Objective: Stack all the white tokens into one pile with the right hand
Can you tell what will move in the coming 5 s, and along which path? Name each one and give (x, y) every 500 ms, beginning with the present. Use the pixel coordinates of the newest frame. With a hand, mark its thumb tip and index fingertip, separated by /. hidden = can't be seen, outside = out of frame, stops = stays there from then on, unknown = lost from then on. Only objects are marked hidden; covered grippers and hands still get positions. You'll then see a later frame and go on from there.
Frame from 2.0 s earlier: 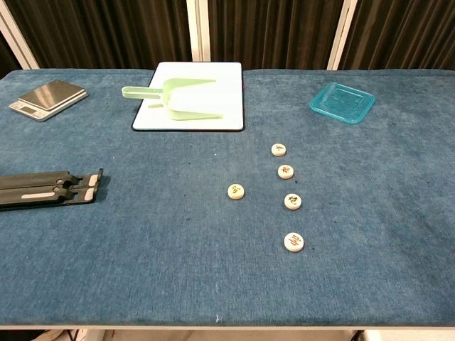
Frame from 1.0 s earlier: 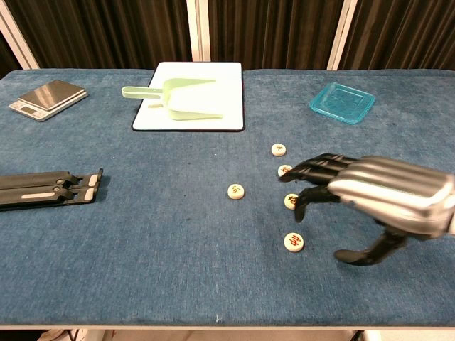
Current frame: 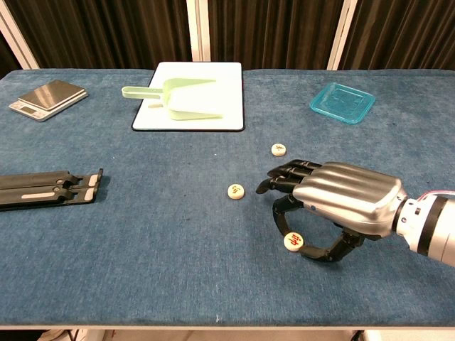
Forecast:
white token with red character: (294, 242) (274, 189) (249, 184) (240, 184) (235, 186) stops
white token with black character: hidden (293, 202) (293, 202) (293, 202) (293, 202) (293, 202) (293, 202) (292, 200) (280, 190) (246, 174) (237, 178)
right robot hand: (300, 249)/(288, 234) (279, 196)/(267, 181) (254, 190)/(243, 177) (244, 190)/(234, 178) (241, 189)/(230, 177) (254, 188)/(238, 173) (295, 204)/(279, 187) (297, 207)/(285, 193) (284, 198)/(274, 184) (248, 183)/(239, 168) (240, 187)/(231, 173)

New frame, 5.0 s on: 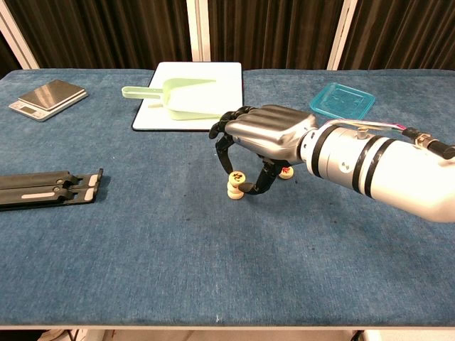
white token with red character: (286, 172) (286, 172) (286, 172) (286, 172) (285, 172) (267, 167) (240, 172) (237, 174) stops
right robot hand: (240, 187)/(231, 173) (240, 188)/(228, 173) (284, 171)/(272, 156) (289, 175)/(278, 161) (290, 177)/(281, 164) (271, 173)/(263, 160) (244, 179)/(235, 165) (242, 181)/(232, 167) (247, 177)/(234, 162) (274, 154)/(262, 138) (286, 154)/(277, 141)

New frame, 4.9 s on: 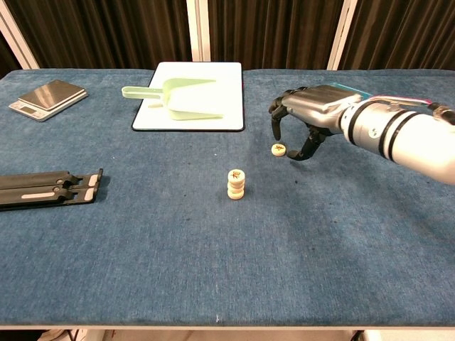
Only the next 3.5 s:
white token with black character: (279, 150) (279, 150) (272, 145) (254, 159) (241, 167) (235, 171) stops
right robot hand: (287, 154)/(278, 140) (282, 156)/(274, 143) (275, 151)/(268, 138) (258, 167)/(250, 152) (245, 175)/(236, 161) (240, 177)/(230, 164) (242, 165)/(229, 148) (376, 113)/(348, 49)

